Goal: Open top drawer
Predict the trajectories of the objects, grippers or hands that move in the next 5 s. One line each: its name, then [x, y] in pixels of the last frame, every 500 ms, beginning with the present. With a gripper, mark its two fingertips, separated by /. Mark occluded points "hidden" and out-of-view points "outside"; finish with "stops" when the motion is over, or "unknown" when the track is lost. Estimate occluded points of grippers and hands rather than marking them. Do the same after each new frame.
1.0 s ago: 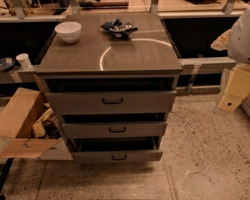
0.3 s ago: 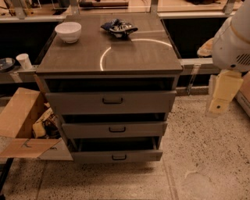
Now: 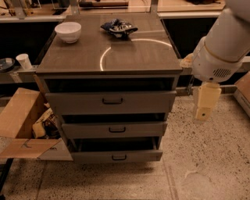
gray drawer with black handle: [111, 96] [111, 96] [111, 96] [111, 96] [111, 96] [111, 96] [111, 96] [111, 98] [111, 103] stops
robot gripper with yellow fingers: [199, 122]/[180, 64] [183, 133]/[164, 84] [169, 141]/[155, 99] [165, 135]/[152, 95] [162, 129]/[150, 90] [158, 125]/[147, 88] [154, 123]/[145, 89] [150, 119]/[146, 96] [149, 115]/[146, 104] [151, 120]/[145, 96] [154, 124]/[144, 89]

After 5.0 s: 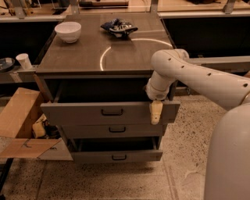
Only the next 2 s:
gray drawer with black handle: [111, 103] [111, 104] [110, 108] [110, 114] [109, 119]
robot gripper with yellow fingers: [154, 124]/[144, 89] [157, 132]/[143, 95] [158, 136]/[146, 106] [158, 138]/[151, 120] [159, 141]/[155, 133]

